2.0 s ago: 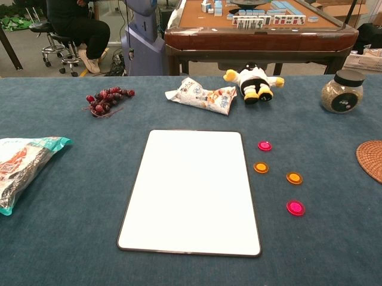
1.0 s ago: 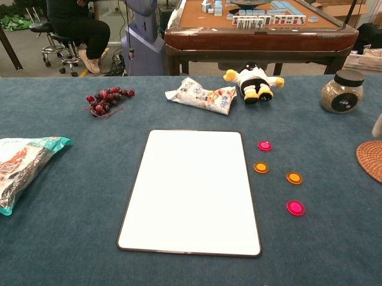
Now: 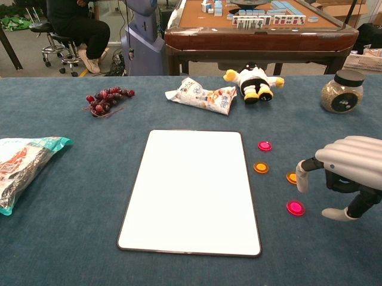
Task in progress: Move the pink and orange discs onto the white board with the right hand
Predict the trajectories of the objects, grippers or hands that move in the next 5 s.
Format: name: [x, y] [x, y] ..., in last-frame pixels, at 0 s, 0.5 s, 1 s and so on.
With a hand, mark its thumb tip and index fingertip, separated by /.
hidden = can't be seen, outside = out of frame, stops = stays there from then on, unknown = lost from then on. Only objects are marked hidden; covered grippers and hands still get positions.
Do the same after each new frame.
pink disc: [295, 208] [295, 208] [295, 208] [296, 208] [289, 203] [260, 185] [227, 198] [222, 215] stops
right robot hand: [323, 213]/[303, 190] [315, 218]/[295, 197] [307, 217]/[288, 197] [303, 216]/[289, 200] [295, 211]/[283, 194] [266, 193]/[254, 176] [233, 209]/[222, 188] [240, 197]/[229, 176] [275, 161]/[266, 143] [283, 152]/[275, 134] [279, 149]/[272, 134]

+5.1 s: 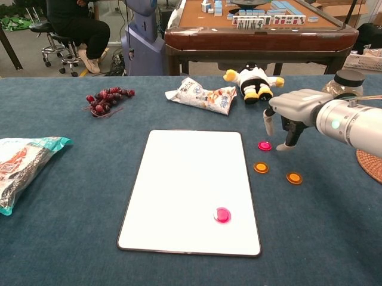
pink disc: [264, 145] [264, 145] [264, 145] [264, 145] [262, 142] [246, 138] [213, 156] [195, 186] [188, 216] stops
right robot hand: [278, 148]/[270, 134] [275, 150]/[268, 137] [271, 152]/[264, 139] [268, 152]/[261, 139] [264, 148]/[258, 137] [248, 144]/[241, 132] [217, 164]/[208, 150] [200, 188]/[187, 169] [193, 207]/[175, 182] [220, 186]/[203, 163] [262, 169]/[249, 150]

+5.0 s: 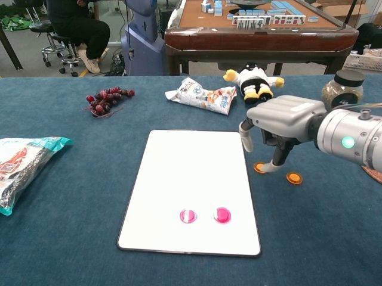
orange disc: [261, 167] [261, 167] [261, 167] [261, 167] [261, 167] [261, 167] [249, 163] [228, 157] [215, 167] stops
right robot hand: [262, 169]/[249, 150] [270, 171]/[260, 155] [267, 172]/[257, 156] [267, 175]/[257, 160] [266, 175]/[256, 160] [265, 176]/[255, 161] [252, 172]/[244, 157] [230, 166]/[224, 150] [225, 170]/[199, 133] [275, 162]/[254, 138] [309, 175]/[287, 151]

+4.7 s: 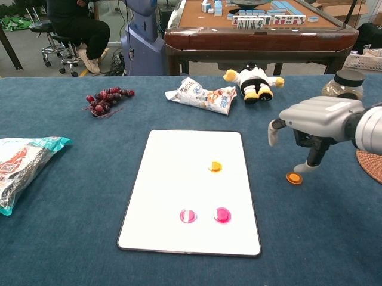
orange disc: [294, 178] [294, 178] [294, 178] [294, 178] [294, 178] [295, 179] [284, 163] [255, 151] [223, 149] [204, 154] [196, 162]
right robot hand: [295, 169]/[273, 144] [319, 179]/[297, 155] [315, 187]/[297, 167] [307, 187]/[291, 169] [301, 187]/[287, 171] [300, 188]/[289, 173] [287, 172]/[278, 157] [257, 160]/[249, 146] [225, 158]/[217, 144] [206, 162]/[199, 148] [196, 168]/[187, 149]

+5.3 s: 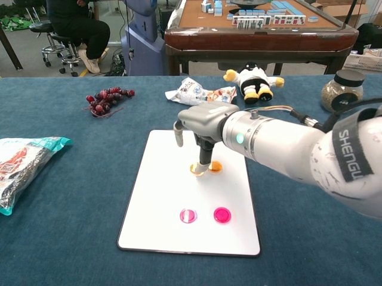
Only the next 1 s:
right robot hand: [196, 170]/[181, 145] [213, 162]/[196, 135] [294, 140]/[278, 116]

